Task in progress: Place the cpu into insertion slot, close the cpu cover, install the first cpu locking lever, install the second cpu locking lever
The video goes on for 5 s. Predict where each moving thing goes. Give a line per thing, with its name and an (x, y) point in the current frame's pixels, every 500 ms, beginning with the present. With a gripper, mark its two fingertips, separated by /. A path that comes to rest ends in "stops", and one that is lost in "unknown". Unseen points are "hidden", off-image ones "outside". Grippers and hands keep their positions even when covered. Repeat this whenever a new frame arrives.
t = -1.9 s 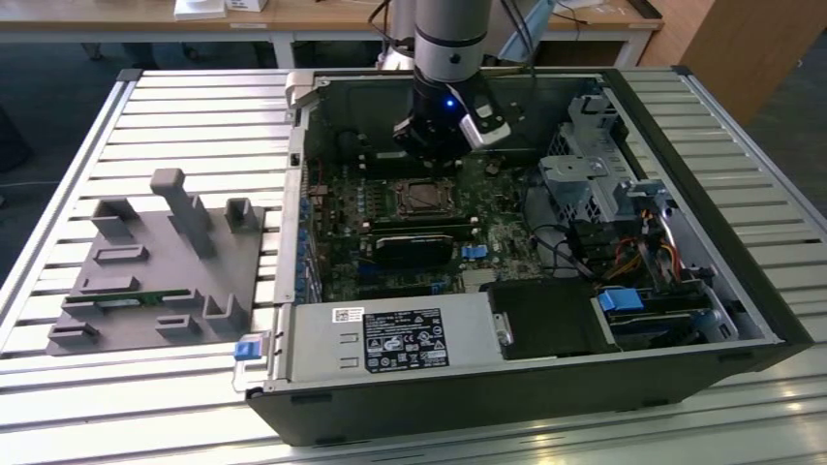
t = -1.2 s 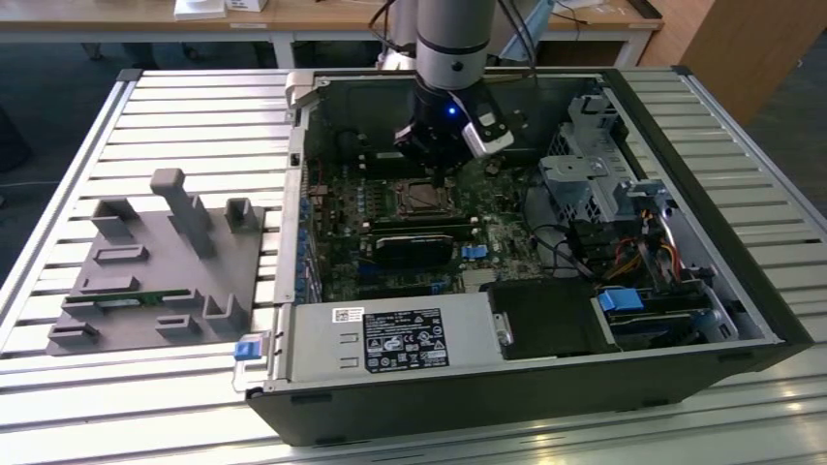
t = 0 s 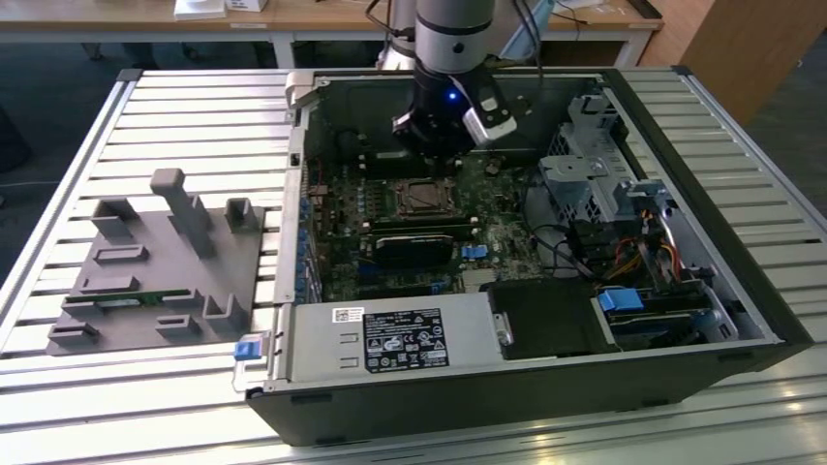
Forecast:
gripper: (437, 183)/(436, 183) (437, 190)/(437, 190) (439, 198)/(439, 198) (440, 202)/(439, 202) (435, 203)/(434, 203) (426, 206)/(426, 206) (424, 208)/(424, 208) (415, 211)/(414, 211) (410, 213)/(410, 213) stops

